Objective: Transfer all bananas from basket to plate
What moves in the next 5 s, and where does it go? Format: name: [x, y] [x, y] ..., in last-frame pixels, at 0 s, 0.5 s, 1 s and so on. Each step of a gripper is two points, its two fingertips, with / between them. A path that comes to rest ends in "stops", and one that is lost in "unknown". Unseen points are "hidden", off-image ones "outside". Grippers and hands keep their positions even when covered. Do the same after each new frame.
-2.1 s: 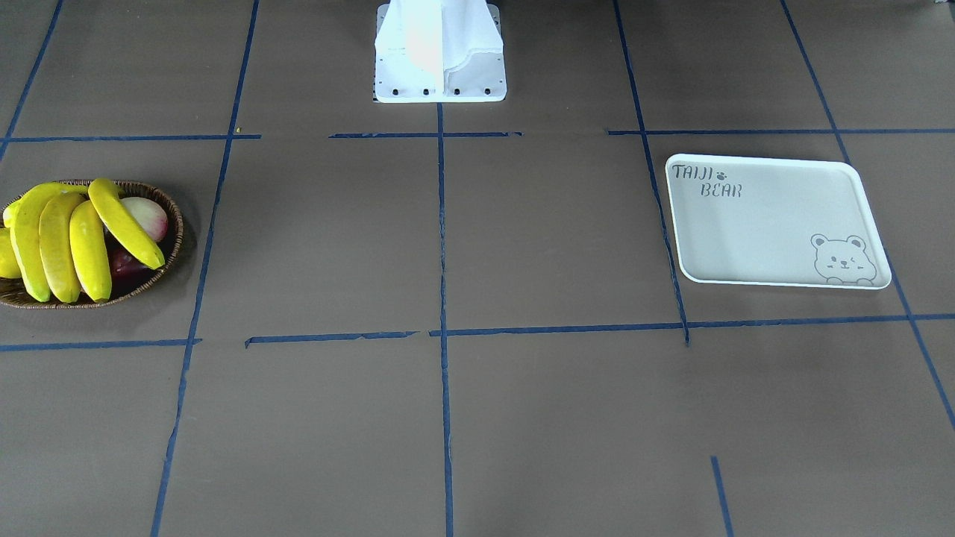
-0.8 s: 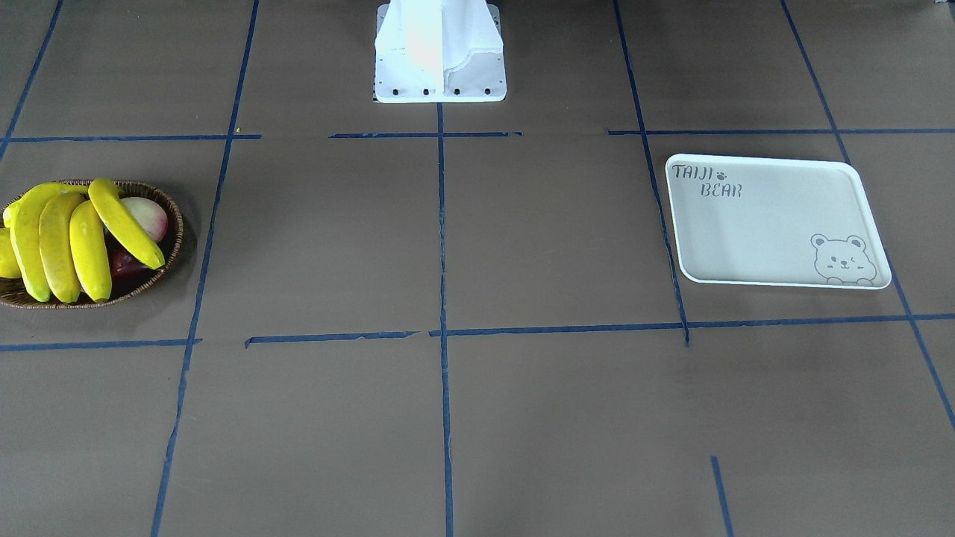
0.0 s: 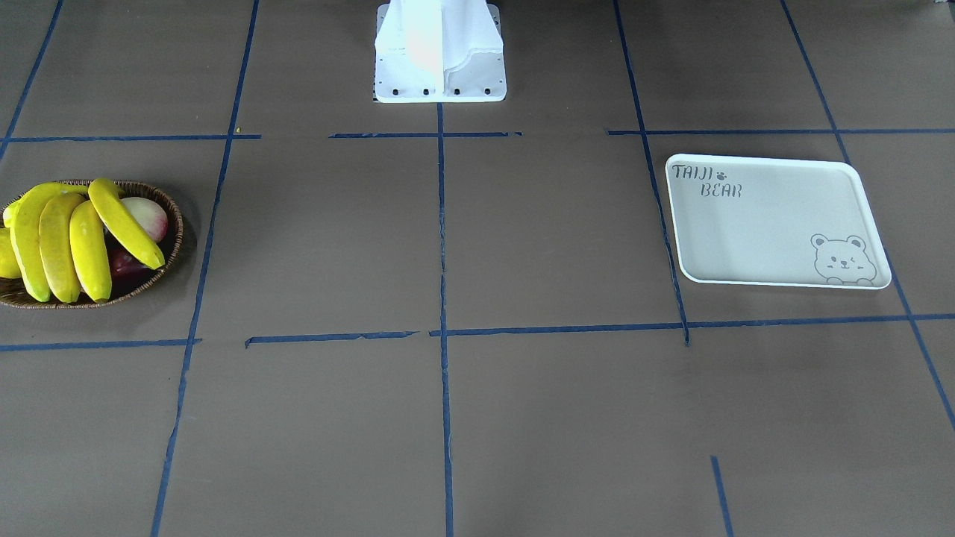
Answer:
robot's right gripper: outside outside outside [97, 184]/[36, 210] [134, 187]/[85, 211] [135, 193]/[93, 214] [130, 194]/[90, 215] [128, 197]/[92, 215] [125, 199]/[96, 214] [121, 200]/[101, 210] [107, 191]/[87, 201]

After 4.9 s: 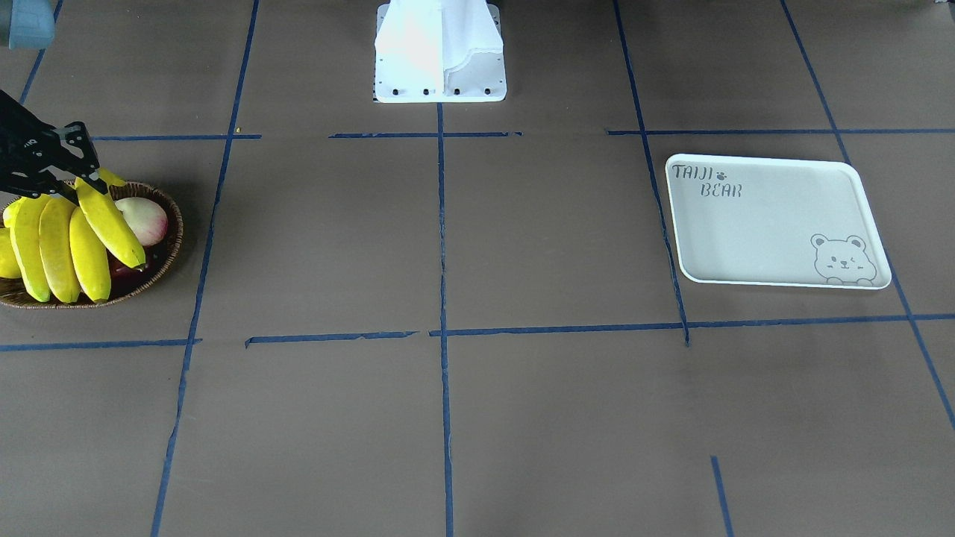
yellow banana: [107, 219] [176, 228] [270, 216] [365, 193] [393, 180] [421, 168] [430, 165] [431, 167] [436, 171] [442, 176] [476, 183]
robot's left gripper: outside outside/[944, 203] [826, 226]/[789, 226] [684, 208]/[656, 209] [521, 180]/[486, 176] [465, 168]/[429, 162] [453, 175]/[418, 171] [439, 177]/[409, 174] [429, 180]/[414, 178] [434, 187]/[421, 185] [488, 213]/[475, 216]
robot's right gripper: [104, 191]/[84, 202] [171, 200]/[151, 208] [298, 193]/[280, 201] [379, 156]/[364, 167] [423, 135]/[409, 147] [430, 132]/[416, 144] [431, 133]/[416, 145] [431, 134]/[417, 146] [431, 134]/[417, 146] [437, 120]/[402, 149] [429, 122]/[390, 156]

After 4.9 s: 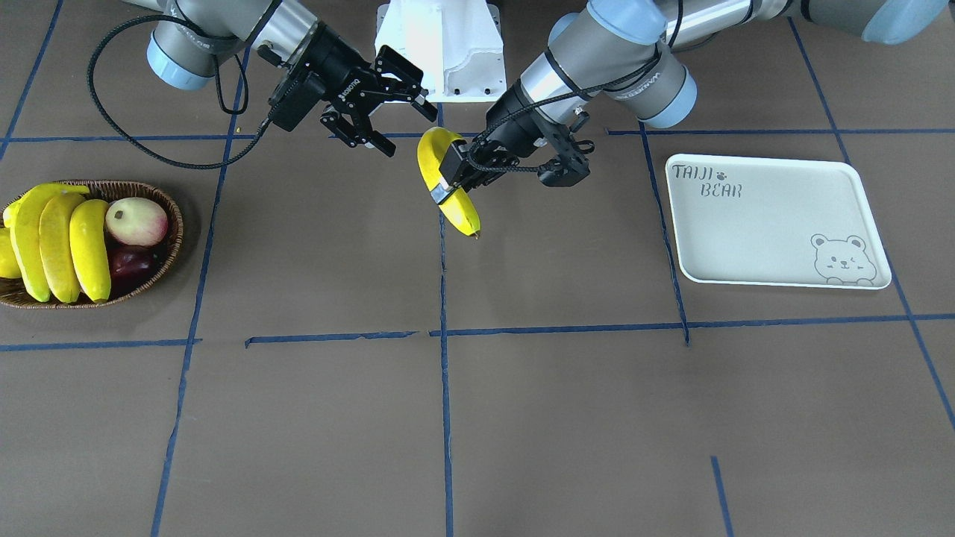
yellow banana: [446, 180] [588, 191] [729, 202] [841, 212] [840, 222] [839, 232] [839, 240] stops
robot's left gripper: [465, 207]/[452, 209] [610, 202]/[597, 205] [756, 200]/[741, 203] [850, 230]/[834, 233] [856, 236]/[840, 239] [865, 234]/[837, 239] [873, 231]/[825, 238] [858, 235]/[813, 238] stops
robot's right gripper: [431, 120]/[393, 154] [414, 126]/[375, 160] [382, 144]/[342, 173] [337, 169]/[294, 192] [331, 175]/[287, 196] [322, 179]/[278, 199] [251, 188]/[205, 209] [132, 195]/[82, 217] [84, 203]/[31, 223] [76, 216]/[35, 231] [72, 216]/[33, 230]

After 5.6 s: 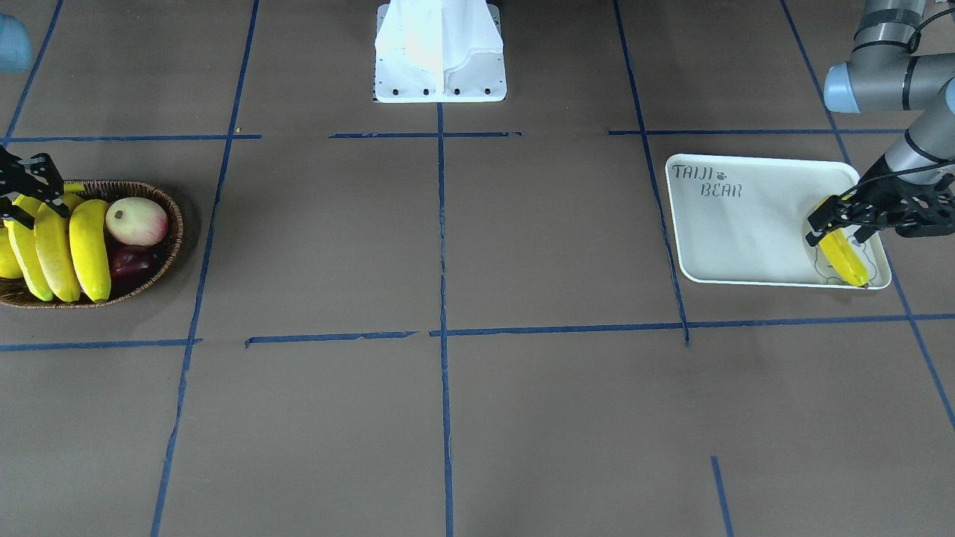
yellow banana: [55, 245] [54, 245] [53, 246] [52, 246] [51, 246] [37, 236] [21, 223] [45, 215] [171, 221] [297, 227] [402, 227]
robot's left gripper: [855, 241]/[810, 243] [854, 242]/[809, 245] [854, 242]/[809, 245] [854, 242]/[809, 245] [853, 242]/[809, 245] [853, 242]/[808, 245] [853, 242]/[808, 245] [850, 244]/[806, 247] [790, 262]/[751, 267] [658, 263]/[619, 266] [553, 226]/[519, 229]
robot's right gripper: [68, 215]/[34, 227] [66, 216]/[37, 227] [63, 219]/[36, 228] [63, 219]/[32, 230] [64, 222]/[32, 233] [64, 224]/[36, 233] [48, 219]/[23, 228] [4, 187]/outside [129, 216]/[107, 225] [301, 231]/[278, 239] [421, 194]/[400, 203]

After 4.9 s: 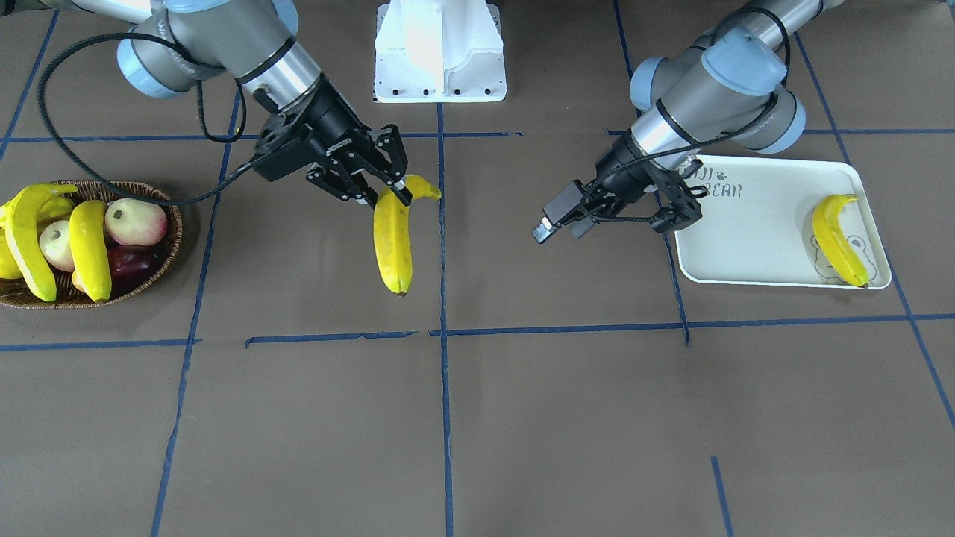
yellow banana: [395, 231] [424, 212] [444, 198] [444, 196] [445, 195] [475, 201] [590, 231] [699, 236] [801, 222] [799, 224] [785, 229]
robot's left gripper: [573, 235]/[539, 239] [495, 205]/[460, 204] [465, 206]/[428, 204] [455, 202]/[421, 201] [441, 204]/[425, 204] [451, 215]/[437, 215] [554, 251]/[543, 253] [747, 255]/[735, 257] [815, 236]/[802, 237] [825, 228]/[797, 230] [824, 227]/[785, 228]
robot's right gripper: [406, 202]/[384, 212] [446, 174]/[425, 185] [453, 163]/[433, 174] [452, 159]/[432, 171] [452, 160]/[432, 171] [461, 146]/[417, 171] [415, 146]/[366, 174] [304, 169]/[250, 193] [225, 179]/[169, 200] [193, 183]/[137, 203] [158, 186]/[100, 205]

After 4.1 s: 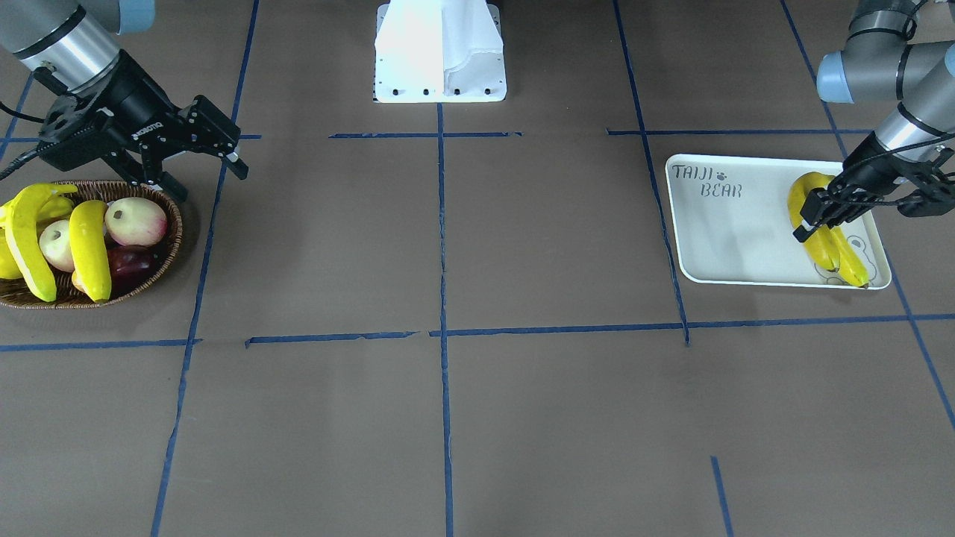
yellow banana: [812, 221] [798, 225] [783, 229] [776, 231] stops
long yellow banana: [30, 237] [30, 237] [30, 237] [30, 237] [30, 237] [30, 237] [31, 237] [32, 237] [52, 250] [72, 263] [156, 260]
robot's left gripper: [816, 235]/[802, 236] [827, 227]/[795, 229] [822, 228]/[784, 229] [814, 234]/[775, 233] [795, 235]/[757, 236] [783, 235]/[745, 236] [782, 235]/[745, 236] [781, 235]/[744, 236] [780, 236]/[743, 236] [770, 238]/[734, 238] [727, 244]/[694, 247]
robot's right gripper: [221, 179]/[165, 200] [191, 184]/[134, 203] [150, 186]/[91, 206] [82, 175]/[24, 193] [27, 184]/outside [32, 204]/outside [49, 206]/[4, 217] [46, 211]/[26, 217] [13, 199]/outside outside [206, 240]/[189, 250]

